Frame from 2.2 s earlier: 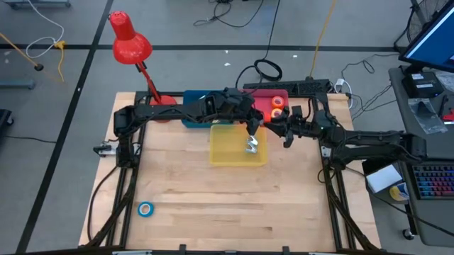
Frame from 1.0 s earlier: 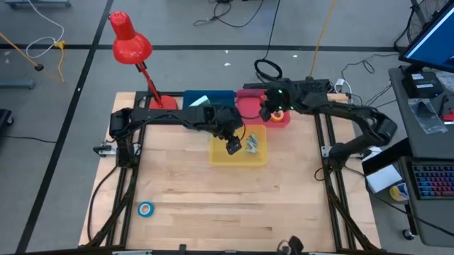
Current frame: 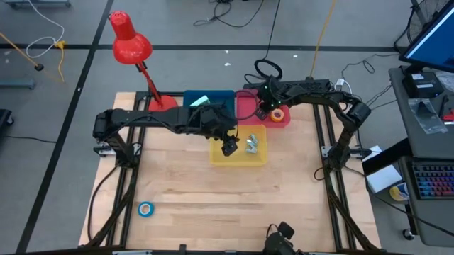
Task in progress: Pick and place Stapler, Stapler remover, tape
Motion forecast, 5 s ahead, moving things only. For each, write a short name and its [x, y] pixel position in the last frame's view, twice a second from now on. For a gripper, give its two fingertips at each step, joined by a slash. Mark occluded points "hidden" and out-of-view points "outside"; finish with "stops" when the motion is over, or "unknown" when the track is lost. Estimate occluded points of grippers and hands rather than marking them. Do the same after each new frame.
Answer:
robot's left gripper: [234, 128]/[239, 138] [227, 138]/[233, 149] [188, 164]/[196, 174] [154, 188]/[164, 196] [143, 196]/[152, 203] [139, 206]/[147, 212] [134, 208]/[142, 214] [132, 208]/[141, 214] [133, 206]/[142, 212] [136, 199]/[145, 205] [138, 200]/[143, 204]
robot's right gripper: [260, 108]/[262, 106] [259, 108]/[263, 104] [260, 112]/[261, 108] [274, 121]/[273, 117] [278, 130]/[276, 126] [274, 140]/[274, 137] [277, 136]/[277, 136] [282, 140]/[282, 140] [278, 140]/[278, 140] stops

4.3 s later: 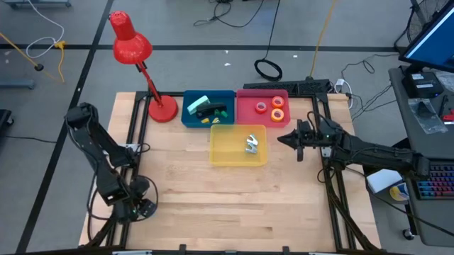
blue tape roll: hidden hidden hidden [199, 185] [220, 159] [247, 137] [264, 134] [263, 132] stops
robot's left gripper: [136, 202]/[145, 208] [137, 199]/[145, 206] [144, 201]/[145, 202] [191, 193]/[191, 193] [217, 154]/[217, 154] [251, 136]/[252, 136] [266, 136]/[266, 136] [265, 135]/[265, 135] stops
robot's right gripper: [277, 139]/[277, 139] [277, 138]/[277, 138] [277, 138]/[277, 138] [277, 138]/[277, 138] [277, 137]/[277, 137] [276, 130]/[276, 127] [272, 131]/[273, 121] [268, 128]/[268, 118] [266, 130]/[267, 120] [264, 129]/[265, 120] [259, 128]/[259, 123]

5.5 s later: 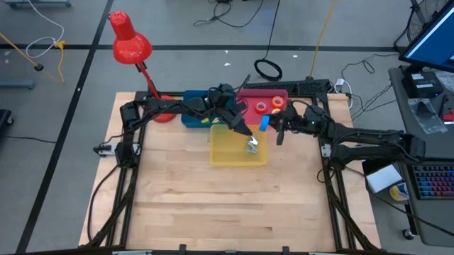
blue tape roll: [265, 123] [255, 112] [245, 108] [246, 110] [247, 111] [246, 109] stops
robot's left gripper: [251, 135]/[252, 135] [228, 138]/[231, 141] [213, 144]/[215, 147] [202, 144]/[204, 146] [188, 144]/[189, 146] [187, 148]/[188, 150] [185, 153]/[185, 157] [178, 153]/[176, 158] stops
robot's right gripper: [262, 118]/[262, 117] [258, 107]/[259, 105] [245, 104]/[245, 103] [247, 109]/[248, 107] [247, 110]/[249, 107] [246, 110]/[249, 105] [254, 106]/[258, 101] [267, 127]/[269, 121] [284, 136]/[284, 130] [286, 133]/[287, 128] [284, 137]/[284, 132]

